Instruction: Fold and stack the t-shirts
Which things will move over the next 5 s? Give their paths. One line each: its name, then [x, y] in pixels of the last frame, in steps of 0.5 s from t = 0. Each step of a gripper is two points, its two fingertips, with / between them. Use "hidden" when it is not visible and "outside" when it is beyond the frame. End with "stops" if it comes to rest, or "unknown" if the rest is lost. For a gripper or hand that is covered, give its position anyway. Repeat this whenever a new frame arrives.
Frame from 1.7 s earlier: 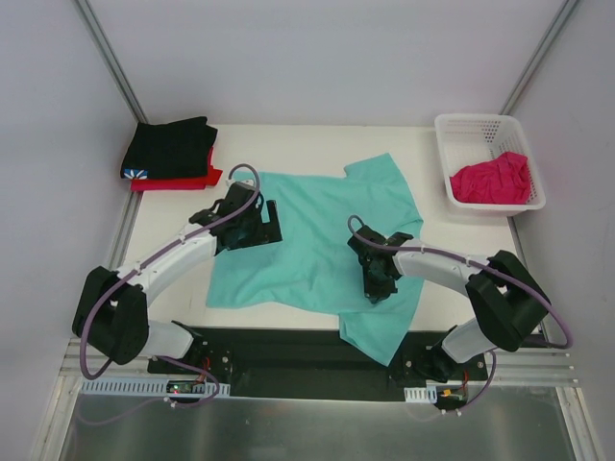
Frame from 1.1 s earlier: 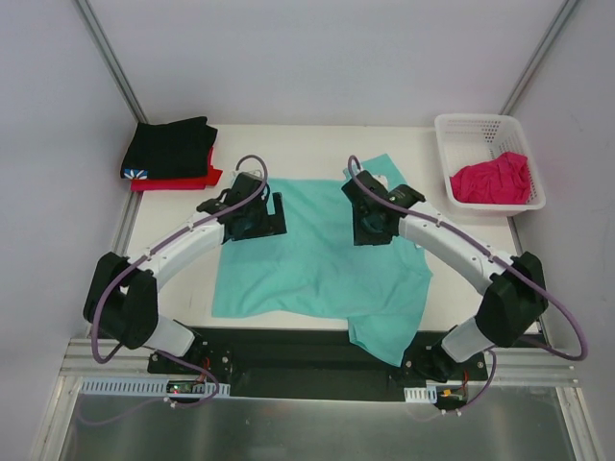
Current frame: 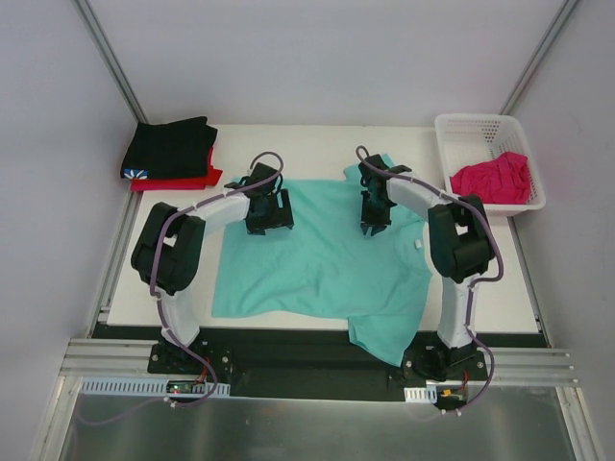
teal t-shirt: [330, 255] [333, 235] [336, 215] [337, 206] stops
robot's left gripper: [265, 232]/[290, 226] [268, 215]/[292, 208] [273, 194]/[296, 186] [274, 186]/[297, 178] [258, 191]/[285, 183] [244, 266]/[273, 262] [234, 272]/[265, 269] stops
robot's right gripper: [366, 233]/[371, 233] [364, 217]/[371, 218] [366, 192]/[374, 195] [368, 185]/[379, 190] [369, 192]/[384, 196] [398, 271]/[414, 277] [409, 291]/[423, 299] [400, 301]/[413, 308] [394, 299]/[406, 305] [393, 298]/[405, 304] [400, 302]/[404, 304]

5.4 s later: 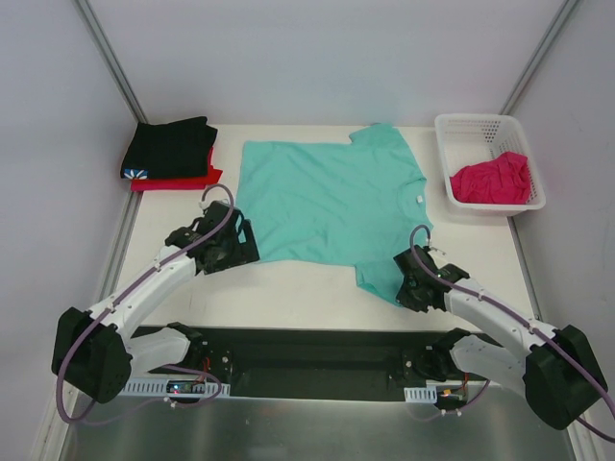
teal t-shirt: [337, 206] [337, 206] [337, 206] [337, 206] [336, 207] [332, 209] [329, 211] [326, 211] [325, 208] [325, 201] [325, 200]
robot's left gripper: [224, 266]/[255, 258] [224, 268]/[242, 259] [220, 269]/[231, 263] [219, 266]/[230, 258] [226, 258]/[234, 252] [229, 259]/[230, 258] [219, 259]/[220, 259] [215, 264]/[216, 263] [215, 265]/[216, 265] [214, 251]/[215, 251] [216, 240]/[217, 240]
robot's right gripper: [402, 303]/[403, 303] [403, 302]/[404, 303] [403, 301]/[404, 301] [402, 298]/[403, 298] [402, 296]/[402, 297] [403, 296]/[404, 296] [413, 282]/[414, 282] [431, 263]/[431, 263] [426, 242]/[426, 243] [425, 223]/[426, 223] [423, 216]/[423, 216]

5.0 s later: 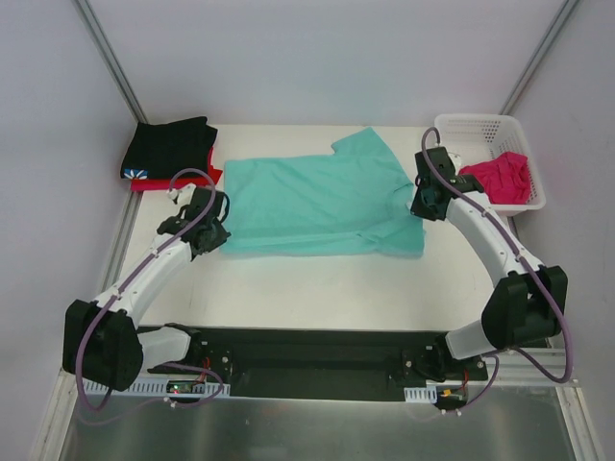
robot's left gripper: [216, 239]/[217, 239] [219, 230]/[219, 229] [221, 227]/[221, 226] [223, 219]/[224, 218] [220, 216]/[222, 215] [209, 209]/[236, 191] [225, 243]/[256, 229] [222, 245]/[254, 231] [222, 241]/[253, 227] stops
robot's right gripper: [422, 215]/[423, 215] [417, 206]/[417, 206] [411, 199]/[411, 199] [409, 195]/[409, 195] [400, 187]/[411, 190] [391, 170]/[413, 176] [386, 210]/[387, 211] [374, 207]/[374, 207] [370, 204]/[370, 204] [359, 179]/[359, 179] [383, 190]/[383, 190]

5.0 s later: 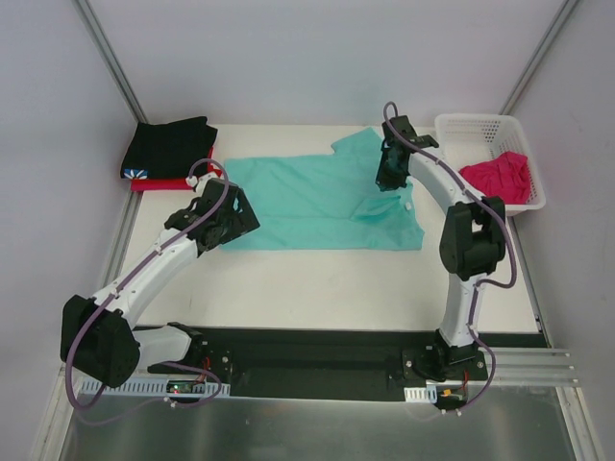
robot's left gripper: [221, 238]/[253, 224] [220, 238]/[252, 225] [219, 236]/[251, 223] [217, 237]/[250, 224] [224, 238]/[257, 226] [238, 247]/[269, 237] [221, 240]/[250, 226] [224, 241]/[252, 227] [224, 241]/[251, 227] [226, 242]/[253, 228] [225, 246]/[252, 232]
robot's right gripper: [382, 190]/[382, 190] [374, 205]/[374, 205] [359, 199]/[359, 199] [363, 196]/[363, 196] [372, 176]/[388, 179] [396, 220]/[396, 220] [397, 216]/[397, 216] [387, 209]/[387, 209] [365, 207]/[365, 207] [349, 195]/[349, 195] [361, 200]/[361, 200]

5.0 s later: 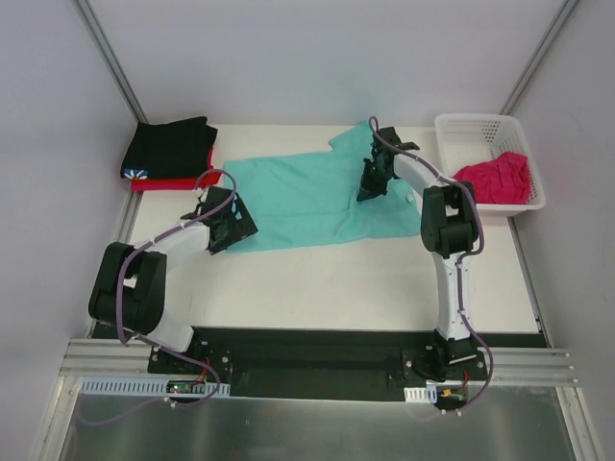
teal t-shirt: [325, 193] [337, 195] [346, 196] [345, 197] [337, 204] [344, 218] [346, 226] [346, 228] stops
robot's left gripper: [225, 245]/[252, 232] [223, 247]/[251, 234] [269, 224]/[272, 222] [273, 238]/[274, 238] [260, 249]/[261, 249] [252, 250]/[253, 250] [248, 253]/[249, 252] [261, 257]/[262, 257] [259, 260]/[260, 260] [248, 268]/[249, 268] [243, 270]/[244, 270]
robot's right gripper: [360, 200]/[360, 200] [378, 204]/[379, 204] [388, 191]/[391, 192] [393, 210]/[396, 211] [397, 231]/[398, 231] [408, 257]/[408, 257] [404, 271]/[404, 271] [410, 255]/[412, 256] [417, 284]/[418, 284] [427, 293]/[427, 293] [428, 291]/[428, 291]

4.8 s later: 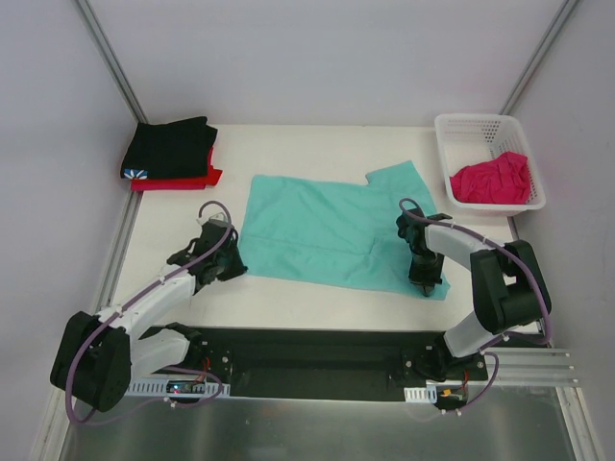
teal t-shirt: [345, 232] [345, 232] [344, 233] [344, 234] [344, 234] [343, 235] [342, 238] [341, 251] [341, 251] [341, 251] [338, 256]
robot's left gripper: [244, 269]/[244, 269] [248, 268]/[249, 268] [253, 263]/[254, 263] [239, 277]/[240, 276] [242, 264]/[242, 264] [257, 261]/[257, 260] [255, 267]/[255, 267] [243, 279]/[244, 279] [242, 278]/[243, 278] [241, 279]/[241, 279] [238, 294]/[239, 293]
robot's right gripper: [427, 293]/[427, 293] [427, 287]/[427, 287] [425, 289]/[425, 289] [427, 289]/[427, 289] [426, 273]/[426, 273] [413, 269]/[414, 269] [407, 277]/[407, 277] [407, 291]/[407, 291] [403, 270]/[412, 270] [409, 258]/[420, 260] [411, 263]/[423, 265]

